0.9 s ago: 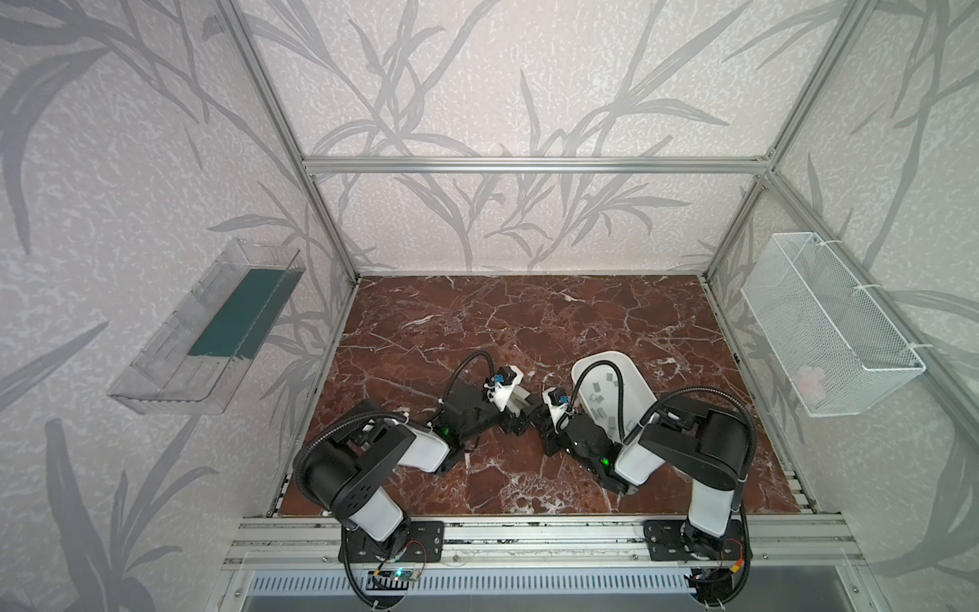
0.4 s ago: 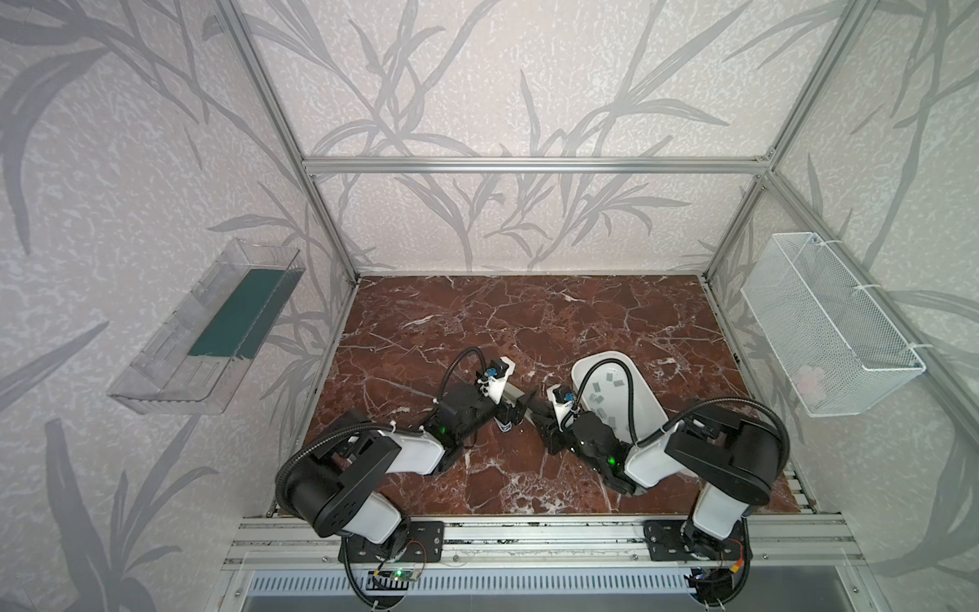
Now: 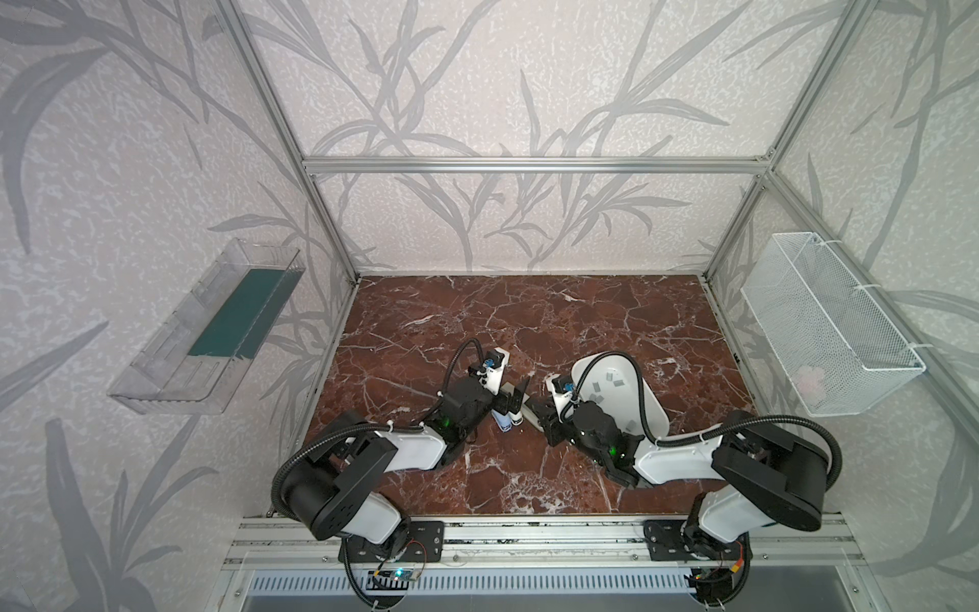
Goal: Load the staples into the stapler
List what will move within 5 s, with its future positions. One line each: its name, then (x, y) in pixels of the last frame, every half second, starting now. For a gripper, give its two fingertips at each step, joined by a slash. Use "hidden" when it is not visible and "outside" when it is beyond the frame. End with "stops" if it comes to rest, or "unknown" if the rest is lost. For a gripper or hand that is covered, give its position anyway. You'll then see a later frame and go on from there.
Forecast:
robot's left gripper: (497, 361)/(528, 379) (499, 363)/(530, 379) (502, 370)/(532, 385) (503, 369)/(533, 384) (485, 352)/(520, 364) (460, 356)/(499, 363) (430, 363)/(471, 362) (410, 361)/(452, 356) (372, 353)/(418, 342) (372, 370)/(412, 359) (373, 365)/(412, 355)
robot's right gripper: (533, 405)/(543, 399) (528, 401)/(534, 398) (528, 401)/(532, 399) (528, 401)/(535, 398) (524, 413)/(541, 402) (529, 411)/(539, 406) (530, 408)/(541, 405) (535, 390)/(574, 383) (669, 332)/(714, 347) (684, 365)/(723, 381) (661, 352)/(699, 363)

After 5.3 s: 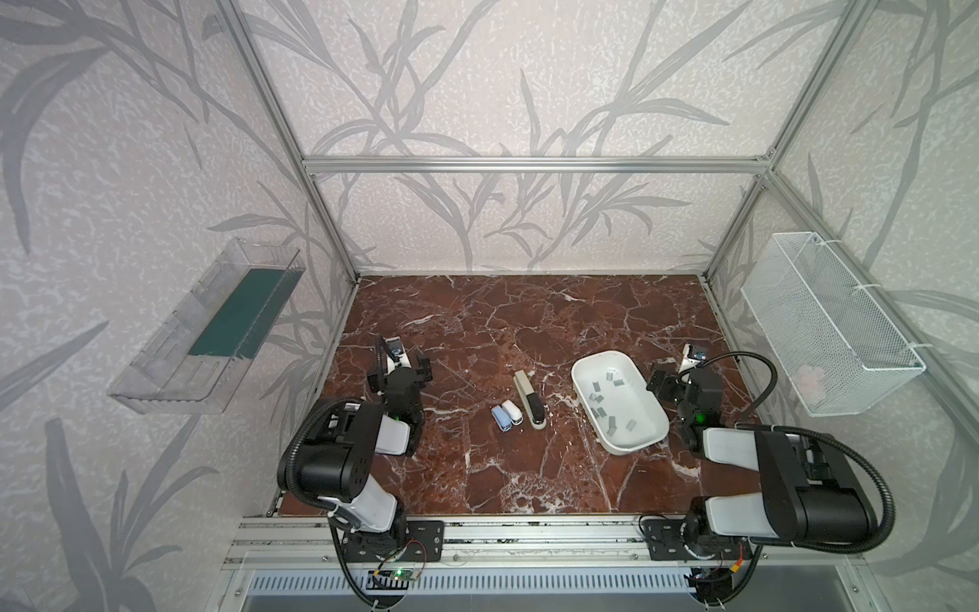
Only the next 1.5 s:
robot's right gripper: (654, 365)/(692, 372) (640, 364)/(676, 365) (638, 361)/(674, 359) (626, 355)/(661, 350)

